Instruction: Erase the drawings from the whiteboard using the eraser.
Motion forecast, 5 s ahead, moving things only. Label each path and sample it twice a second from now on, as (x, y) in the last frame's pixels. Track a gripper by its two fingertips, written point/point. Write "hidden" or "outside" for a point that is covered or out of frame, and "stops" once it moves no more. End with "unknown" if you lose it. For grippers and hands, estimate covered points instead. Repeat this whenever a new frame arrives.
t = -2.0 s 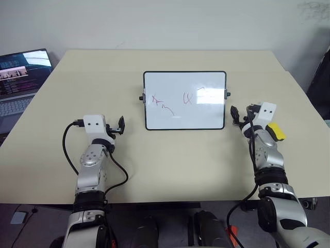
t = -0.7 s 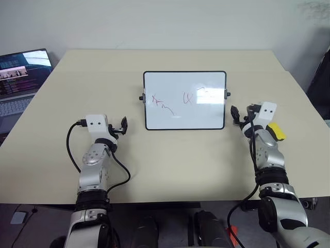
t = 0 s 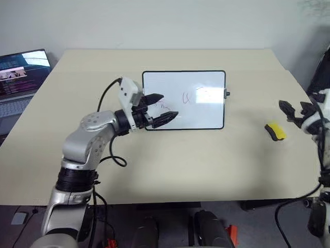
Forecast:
yellow and black eraser: (275, 132) (272, 130) (272, 130) (272, 130) (271, 128) (226, 117) (182, 106) (143, 94) (145, 98) (150, 102) (165, 106)
left gripper: (164, 96)/(178, 113) (184, 103)/(195, 121) (187, 113)/(197, 133) (185, 115)/(194, 135) (182, 115)/(192, 134) (164, 116)/(176, 134) (146, 118)/(160, 134) (132, 119)/(148, 134) (132, 120)/(148, 135) (132, 119)/(148, 134) (134, 118)/(149, 133)
right gripper: (279, 100)/(301, 102) (271, 119)/(290, 119) (265, 128)/(281, 129) (265, 128)/(276, 128) (264, 127)/(274, 126) (221, 117)/(230, 114) (177, 107)/(186, 102) (139, 97)/(147, 89) (142, 101)/(150, 93) (146, 105)/(154, 97) (162, 110)/(169, 102)

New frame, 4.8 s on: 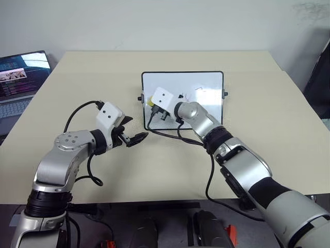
yellow and black eraser: (156, 104) (179, 110) (182, 115) (157, 98) (153, 93) (156, 94) hidden hidden hidden hidden (182, 93)
left gripper: (133, 118)/(149, 133) (135, 117)/(150, 132) (134, 117)/(149, 132) (127, 114)/(143, 129) (124, 114)/(141, 128) (123, 115)/(140, 128) (124, 114)/(141, 128) (126, 113)/(143, 128) (131, 113)/(147, 127) (136, 112)/(151, 127) (140, 112)/(155, 127)
right gripper: (153, 107)/(160, 99) (176, 114)/(183, 105) (179, 119)/(185, 111) (153, 101)/(161, 93) (149, 97)/(157, 89) (153, 97)/(160, 89) (148, 110)/(154, 101) (150, 103)/(156, 95) (160, 94)/(167, 86) (171, 94)/(178, 87) (178, 96)/(186, 88)

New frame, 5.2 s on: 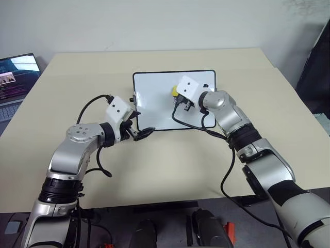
yellow and black eraser: (180, 94) (183, 106) (193, 91) (188, 107) (186, 95) (179, 97) (184, 103) (190, 115) (196, 104) (199, 79) (192, 82)
left gripper: (141, 113)/(156, 128) (141, 113)/(156, 128) (141, 113)/(156, 128) (140, 113)/(155, 128) (139, 113)/(154, 128) (139, 113)/(154, 128) (139, 113)/(154, 128) (139, 112)/(153, 127) (139, 109)/(154, 124) (148, 103)/(162, 120) (152, 105)/(165, 122)
right gripper: (176, 97)/(184, 89) (180, 110)/(186, 102) (189, 94)/(197, 86) (185, 111)/(191, 103) (182, 98)/(189, 90) (176, 101)/(183, 92) (181, 107)/(188, 98) (187, 119)/(192, 110) (193, 107)/(200, 99) (195, 82)/(203, 74) (188, 85)/(196, 77)

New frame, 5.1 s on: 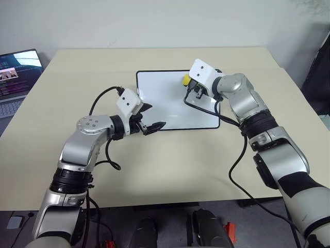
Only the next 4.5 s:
yellow and black eraser: (190, 82) (198, 88) (211, 92) (215, 97) (199, 96) (209, 95) (229, 98) (272, 110) (273, 126) (272, 129)
left gripper: (153, 106)/(166, 122) (152, 106)/(166, 122) (151, 106)/(164, 123) (150, 109)/(163, 126) (150, 107)/(163, 125) (150, 107)/(163, 124) (155, 107)/(168, 125) (177, 111)/(189, 131) (185, 117)/(194, 137) (187, 117)/(196, 137)
right gripper: (187, 85)/(194, 78) (195, 92)/(202, 83) (208, 96)/(215, 87) (212, 101)/(218, 93) (196, 100)/(202, 92) (206, 98)/(212, 90) (226, 101)/(233, 93) (266, 112)/(277, 105) (267, 128)/(279, 122) (265, 128)/(280, 125)

